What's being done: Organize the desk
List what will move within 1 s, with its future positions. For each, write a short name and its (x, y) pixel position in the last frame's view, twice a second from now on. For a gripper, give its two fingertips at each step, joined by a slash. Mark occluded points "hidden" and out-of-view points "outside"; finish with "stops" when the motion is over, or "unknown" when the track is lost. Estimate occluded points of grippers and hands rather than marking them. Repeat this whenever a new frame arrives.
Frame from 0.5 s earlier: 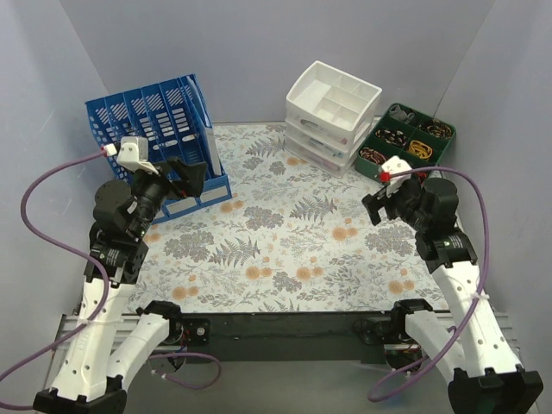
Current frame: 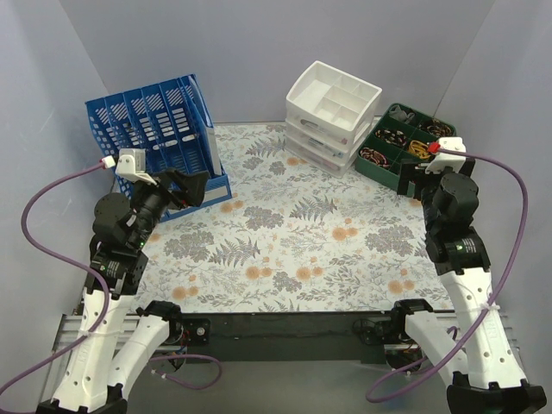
robot's right gripper: (409, 168)/(447, 168) (425, 168)/(466, 172) (421, 169)/(461, 172)

